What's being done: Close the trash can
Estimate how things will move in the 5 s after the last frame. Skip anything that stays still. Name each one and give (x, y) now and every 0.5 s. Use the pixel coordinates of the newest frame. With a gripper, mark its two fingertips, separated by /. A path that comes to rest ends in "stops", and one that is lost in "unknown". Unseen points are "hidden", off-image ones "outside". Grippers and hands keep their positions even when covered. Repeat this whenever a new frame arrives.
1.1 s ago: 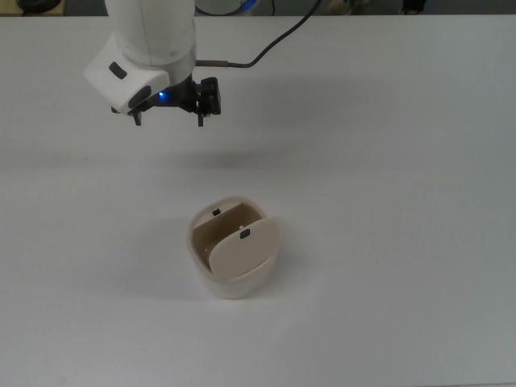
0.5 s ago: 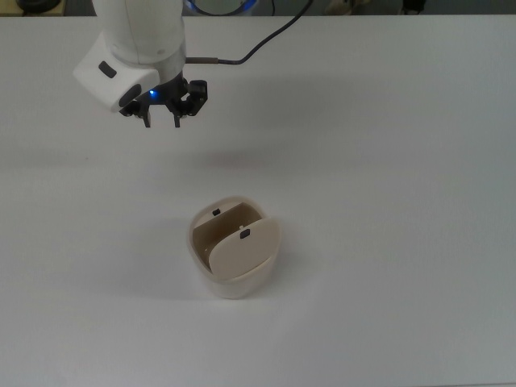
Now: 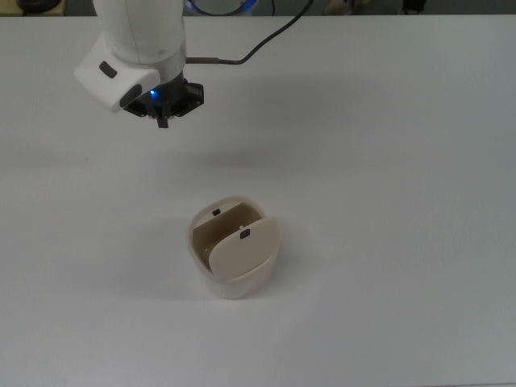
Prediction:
beige trash can lid: (245, 249) (245, 249) (245, 249) (245, 249) (238, 244) (232, 239) stops
gripper: (166, 125)/(166, 125) (197, 140)/(198, 140) (220, 210)/(221, 210) (260, 245)/(261, 245) (239, 242)/(240, 242) (220, 219)/(221, 219) (219, 218)/(220, 218) (206, 199)/(217, 199) (167, 149)/(209, 153) (160, 147)/(216, 150) (161, 147)/(217, 151)

